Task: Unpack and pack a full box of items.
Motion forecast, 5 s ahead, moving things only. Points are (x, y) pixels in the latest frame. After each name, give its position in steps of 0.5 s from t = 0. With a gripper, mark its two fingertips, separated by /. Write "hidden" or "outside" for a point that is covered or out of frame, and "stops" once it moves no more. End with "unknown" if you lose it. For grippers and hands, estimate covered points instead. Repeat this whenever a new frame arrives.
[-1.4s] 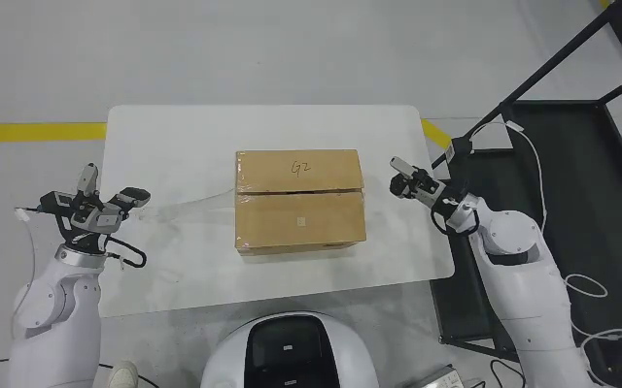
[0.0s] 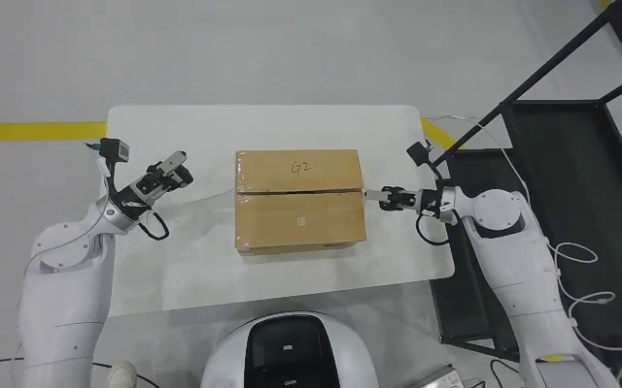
robot's right gripper: (366, 194)/(377, 197) (358, 208)/(364, 204) (352, 204)/(357, 202) (358, 206)/(357, 207) (358, 234)/(355, 220) (358, 234)/(355, 220) (358, 234)/(355, 220) (365, 224)/(360, 213) (360, 249)/(348, 238) (341, 290)/(344, 271) (321, 293)/(334, 271)

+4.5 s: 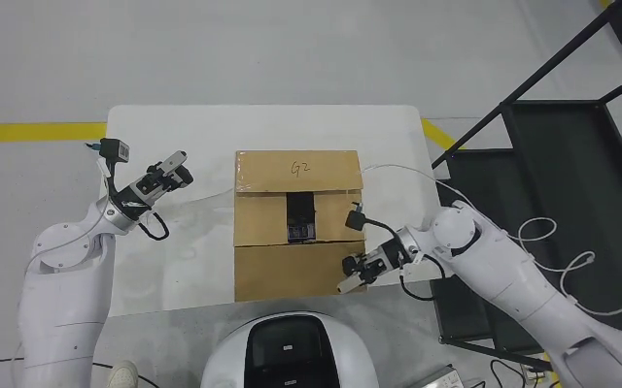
robot's left gripper: (191, 167)/(182, 155) (191, 167)/(182, 155) (191, 167)/(182, 155) (209, 185)/(200, 178) (235, 208)/(238, 214) (238, 211)/(240, 210) (249, 198)/(252, 183) (252, 170)/(243, 155) (259, 123)/(256, 92) (250, 114)/(266, 83) (251, 131)/(281, 112)
robot's right gripper: (341, 290)/(344, 271) (321, 293)/(334, 271) (322, 296)/(335, 272) (364, 271)/(342, 263) (393, 236)/(357, 243) stops

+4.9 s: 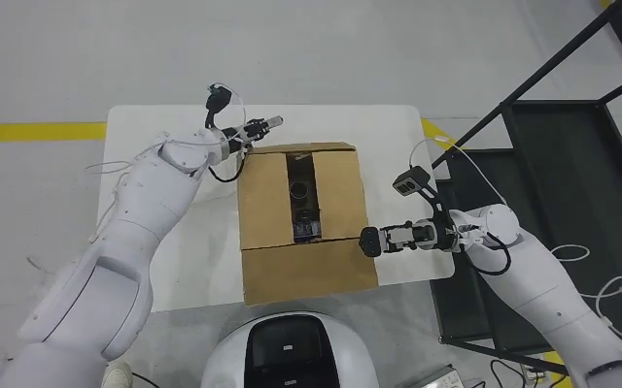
robot's left gripper: (251, 138)/(282, 119) (236, 98)/(244, 74) (213, 162)/(188, 149) (196, 204)/(174, 207) (197, 204)/(176, 208) (182, 199)/(168, 201) (169, 189)/(150, 187) (150, 182)/(119, 187) (161, 184)/(129, 179) (194, 181)/(178, 160) (183, 184)/(198, 171)
robot's right gripper: (393, 236)/(357, 243) (393, 236)/(357, 243) (326, 227)/(323, 236) (306, 203)/(316, 217) (298, 202)/(311, 216) (272, 207)/(299, 222) (259, 220)/(273, 234) (200, 222)/(231, 226) (171, 240)/(216, 239) (199, 249)/(230, 248) (288, 217)/(292, 218)

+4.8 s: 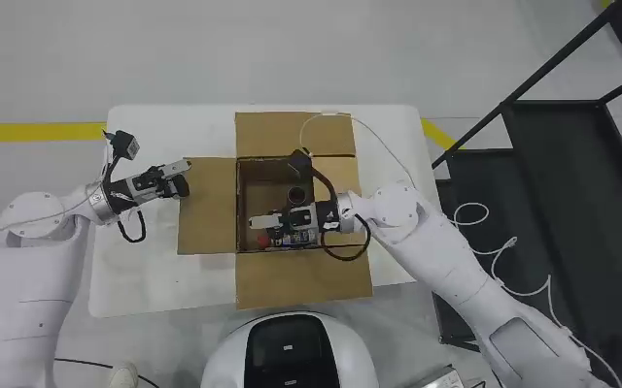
robot's left gripper: (189, 183)/(187, 163) (193, 190)/(222, 186) (165, 166)/(171, 164) (214, 181)/(240, 182) (215, 192)/(255, 192) (230, 188)/(259, 188) (271, 179)/(304, 175) (284, 176)/(318, 170) (300, 185)/(333, 169) (316, 178)/(346, 160) (335, 169)/(358, 152)
robot's right gripper: (252, 224)/(265, 226) (311, 214)/(312, 217) (319, 216)/(317, 217) (330, 213)/(326, 216) (322, 211)/(323, 215) (318, 213)/(321, 215) (354, 214)/(351, 220) (359, 216)/(353, 222) (359, 216)/(353, 222) (351, 220)/(349, 226) (324, 245)/(329, 244)

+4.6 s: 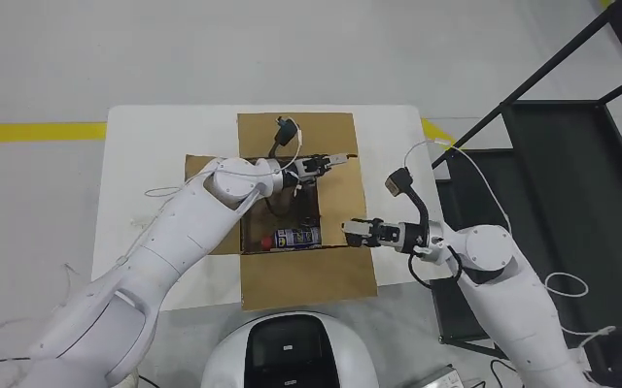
robot's left gripper: (318, 175)/(347, 157) (341, 169)/(363, 152) (355, 181)/(372, 161) (354, 184)/(371, 164) (364, 179)/(382, 155) (366, 170)/(389, 146) (373, 160)/(394, 131) (377, 179)/(404, 157) (359, 165)/(372, 156) (280, 197)/(284, 202) (213, 180)/(213, 177)
robot's right gripper: (344, 226)/(344, 231) (322, 253)/(328, 250) (342, 233)/(345, 237) (363, 235)/(357, 238) (343, 246)/(343, 251) (381, 261)/(363, 257) (388, 271)/(372, 270) (407, 220)/(377, 230) (407, 205)/(387, 222) (370, 203)/(376, 221) (367, 193)/(379, 209)

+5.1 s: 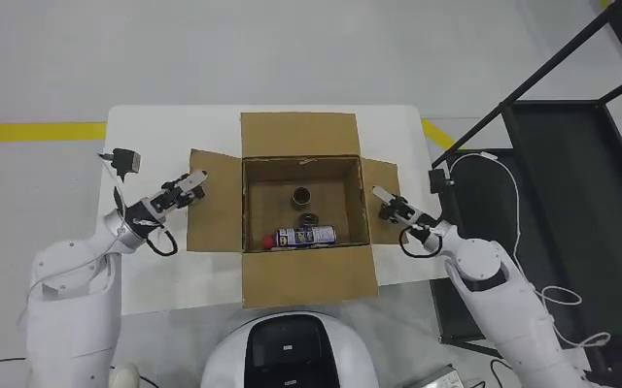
brown cardboard box: (305, 208) (304, 208) (302, 208) (295, 207) (289, 207) stops
robot's left gripper: (203, 181)/(204, 174) (201, 192)/(209, 176) (215, 198)/(223, 182) (146, 193)/(107, 186) (124, 200)/(70, 200) stops
robot's right gripper: (373, 187)/(381, 204) (375, 181)/(390, 200) (352, 186)/(368, 201) (344, 175)/(359, 191) (328, 171)/(343, 179) (282, 197)/(323, 184) (279, 197)/(323, 184) (276, 200)/(319, 186) (262, 207)/(308, 188) (259, 205)/(304, 187) (265, 200)/(293, 190)

